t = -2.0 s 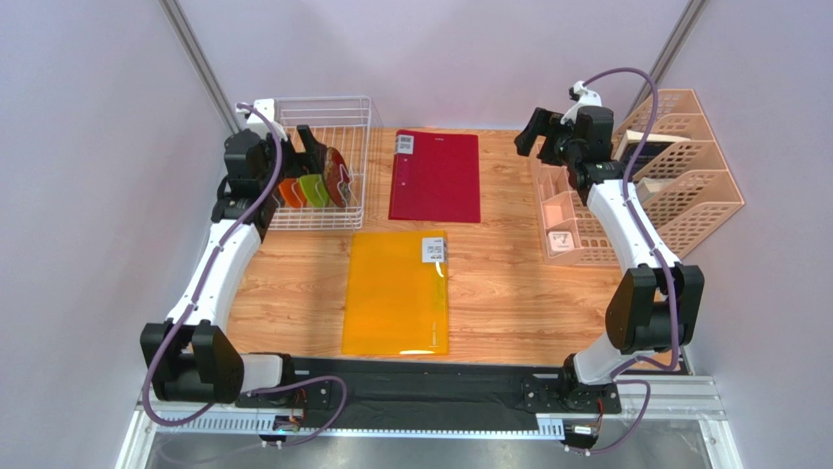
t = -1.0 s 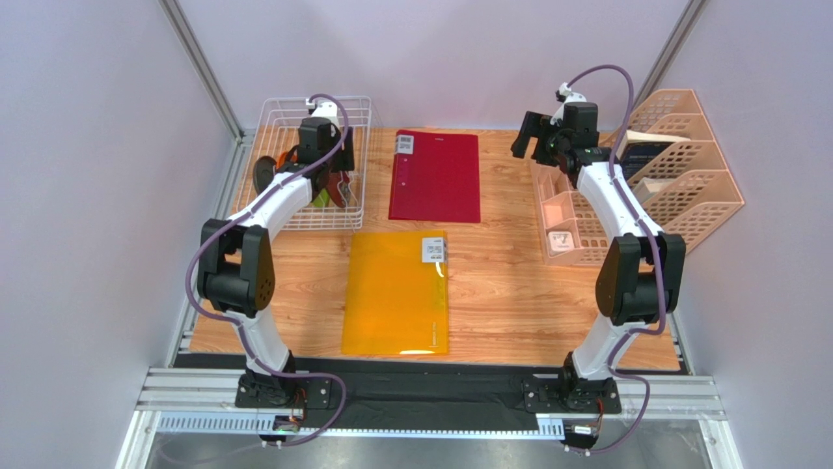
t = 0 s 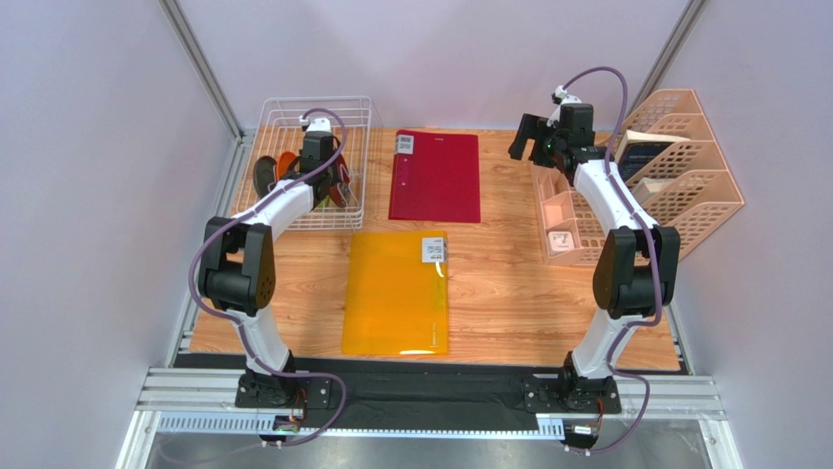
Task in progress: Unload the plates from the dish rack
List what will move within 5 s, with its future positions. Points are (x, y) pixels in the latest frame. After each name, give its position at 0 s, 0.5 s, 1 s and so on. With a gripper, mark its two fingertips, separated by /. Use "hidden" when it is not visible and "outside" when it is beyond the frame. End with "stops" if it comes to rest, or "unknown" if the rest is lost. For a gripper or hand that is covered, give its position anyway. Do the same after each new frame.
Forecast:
red floral plate: (337, 177) hidden (347, 154) (400, 170) (425, 178) (432, 184) (458, 202) (483, 237) (488, 250) stops
robot's left gripper: (327, 173)/(327, 173) (322, 163)/(322, 163) (334, 145)/(334, 145) (387, 171)/(387, 171) (411, 176)/(411, 176) (415, 182)/(416, 182) (394, 189)/(418, 187) (343, 171)/(378, 173) (336, 174)/(372, 175) stops
robot's right gripper: (512, 151)/(545, 158) (514, 154)/(547, 162) (495, 159)/(523, 166) (446, 193)/(470, 195) (437, 189)/(456, 193) (445, 185)/(446, 186) (489, 197)/(490, 198) (507, 244)/(508, 244) (505, 254)/(506, 254) (502, 251)/(505, 252) (503, 252)/(511, 256)

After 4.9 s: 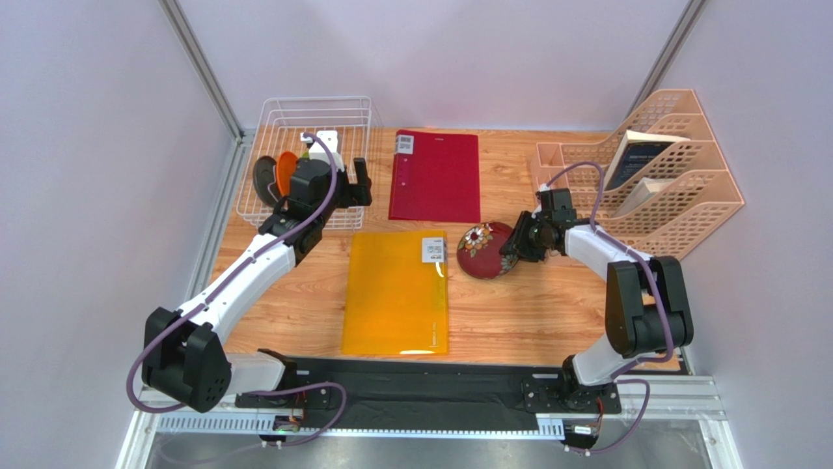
lime green plate: (312, 179) (312, 179) hidden (312, 179) (312, 179) (312, 179) (313, 179) (315, 179) (317, 179) hidden (333, 156)
robot's left gripper: (333, 180)/(369, 181) (333, 183)/(369, 185) (299, 182)/(336, 179) (280, 183)/(314, 176) (286, 175)/(319, 168) (283, 168)/(316, 160) (296, 174)/(323, 168) (304, 173)/(313, 171) (304, 179)/(304, 179) (302, 168)/(302, 168) (304, 156)/(304, 156)
robot's right gripper: (503, 253)/(511, 256) (511, 259)/(529, 265) (501, 231)/(522, 233) (498, 228)/(519, 229) (495, 232)/(515, 233) (490, 237)/(510, 238) (491, 237)/(510, 238) (491, 237)/(510, 238) (491, 238)/(510, 239) (491, 238)/(510, 239) (485, 226)/(504, 227)

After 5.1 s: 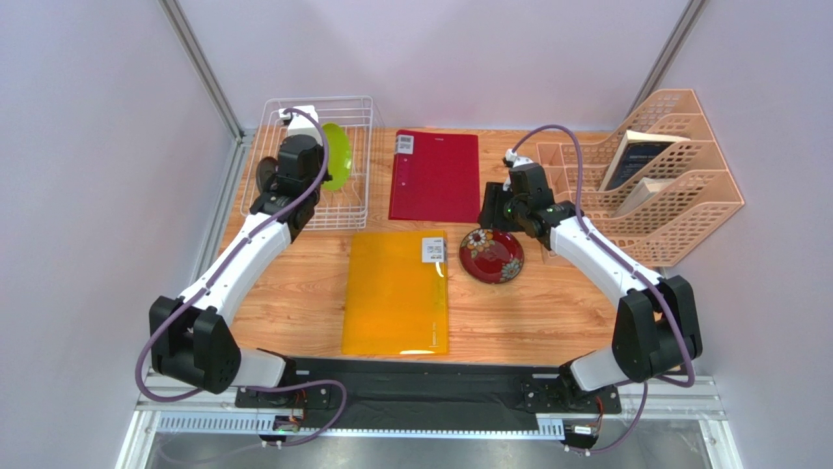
lime green plate: (333, 156) (394, 176) (419, 186) (427, 191) (482, 218) (493, 240) (494, 251) stops
robot's left gripper: (314, 157)/(314, 157) (380, 183)/(380, 183) (396, 185)/(396, 185) (398, 191)/(404, 189) (356, 190)/(384, 190) (311, 176)/(348, 175) (296, 179)/(334, 177) (286, 184)/(322, 180) (270, 179)/(304, 172) (281, 183)/(306, 177) (287, 182)/(290, 181)
robot's right gripper: (479, 221)/(498, 222) (446, 200)/(462, 201) (436, 195)/(451, 196) (444, 194)/(445, 194) (502, 222)/(502, 222) (511, 251)/(512, 252) (506, 260)/(519, 265) (508, 252)/(530, 257) (501, 246)/(523, 250) (499, 250)/(521, 254) (498, 254)/(519, 257)

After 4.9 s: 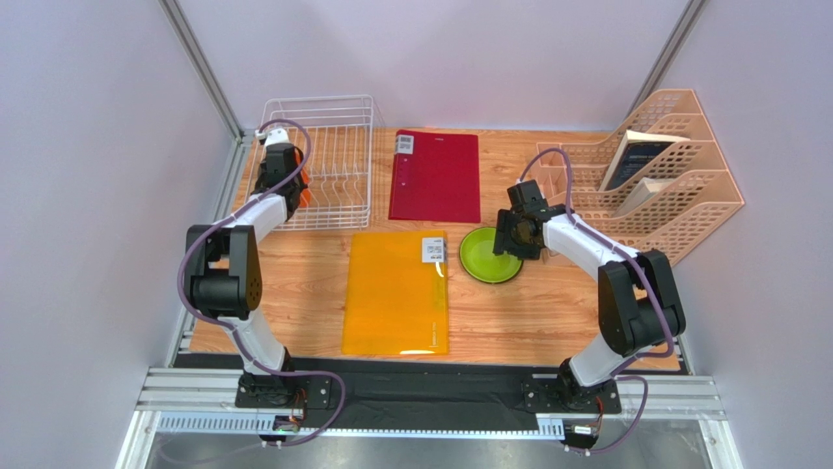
orange plate: (297, 179) (304, 174) (347, 161) (399, 174) (440, 196) (466, 212) (494, 239) (493, 247) stops
robot's left gripper: (287, 180)/(291, 179) (279, 172)/(279, 172) (303, 151)/(303, 151) (397, 187)/(397, 187) (426, 197)/(426, 197) (408, 203)/(422, 201) (315, 172)/(350, 169) (273, 181)/(308, 173) (270, 193)/(303, 182) (262, 195)/(293, 184) (252, 182)/(282, 169)
robot's right gripper: (498, 253)/(519, 257) (497, 252)/(518, 256) (486, 227)/(507, 230) (455, 201)/(471, 204) (451, 200)/(457, 201) (480, 216)/(481, 216) (512, 247)/(513, 247) (506, 251)/(515, 255) (509, 254)/(529, 261) stops

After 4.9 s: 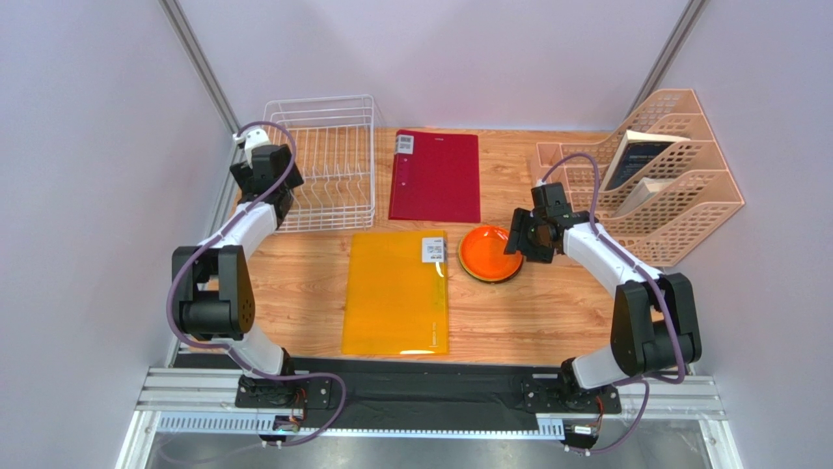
dark teal plate: (277, 184) (277, 184) (279, 184) (280, 184) (280, 184) (280, 184) (282, 183) (275, 178) hidden (338, 173) (408, 193)
robot's left gripper: (254, 186)/(285, 173) (249, 182)/(276, 170) (251, 180)/(272, 170) (252, 177)/(270, 169) (258, 177)/(276, 169) (263, 183)/(278, 177) (270, 185)/(274, 184) (268, 185)/(272, 184) (249, 162)/(254, 161) (322, 175)/(325, 173) (393, 195)/(395, 194)
robot's right gripper: (506, 252)/(527, 258) (505, 252)/(525, 258) (504, 251)/(523, 257) (503, 252)/(522, 257) (501, 252)/(520, 257) (500, 253)/(519, 259) (499, 254)/(518, 260) (499, 241)/(524, 245) (504, 241)/(529, 245) (470, 225)/(491, 228) (448, 212)/(464, 215)

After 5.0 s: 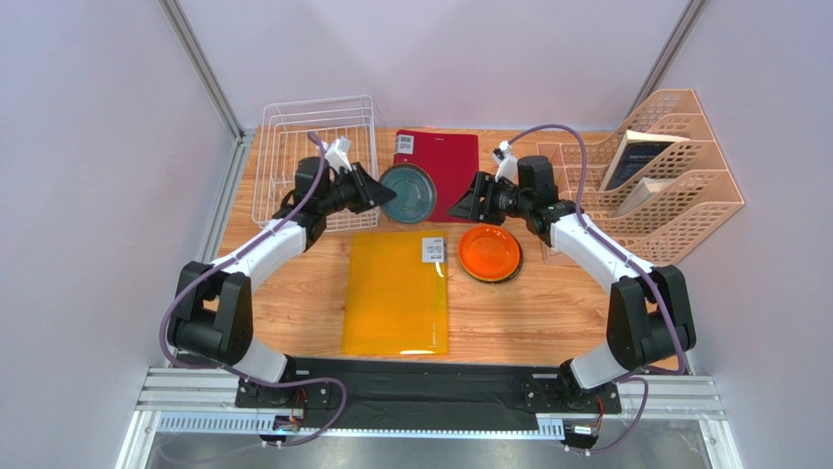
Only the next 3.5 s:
dark teal plate: (407, 193) (436, 210) (444, 215) (491, 231) (490, 239) (490, 246) stops
robot's left gripper: (393, 195)/(395, 194) (423, 209)/(425, 208) (422, 214)/(435, 211) (377, 196)/(403, 198) (355, 197)/(388, 201) (348, 197)/(382, 201) (345, 198)/(380, 201) (331, 191)/(368, 194)
robot's right gripper: (448, 212)/(464, 215) (444, 214)/(451, 216) (462, 220)/(463, 221) (506, 237)/(507, 238) (505, 254)/(507, 254) (501, 249)/(511, 254) (504, 250)/(524, 257) (515, 210)/(540, 213)

